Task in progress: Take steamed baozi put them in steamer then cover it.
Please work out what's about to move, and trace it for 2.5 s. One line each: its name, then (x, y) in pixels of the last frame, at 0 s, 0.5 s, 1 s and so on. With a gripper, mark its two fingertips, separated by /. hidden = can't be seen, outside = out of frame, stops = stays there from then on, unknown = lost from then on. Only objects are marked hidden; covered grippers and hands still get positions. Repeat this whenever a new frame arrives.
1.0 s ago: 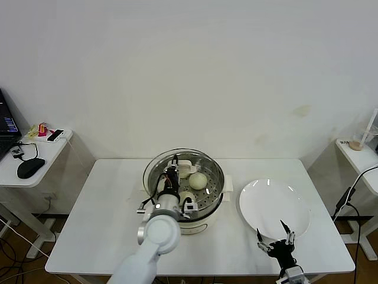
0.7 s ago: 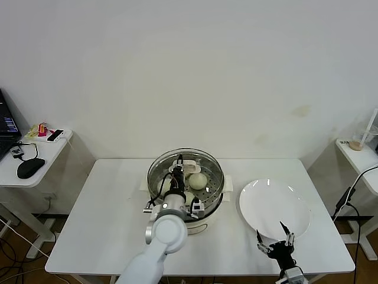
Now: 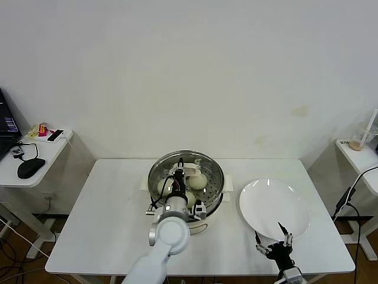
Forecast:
robot's left gripper: (182, 159)/(182, 160) (183, 161)/(184, 163) (184, 161)/(184, 163) (180, 159)/(183, 172) (160, 165)/(176, 181) (111, 196)/(138, 201)

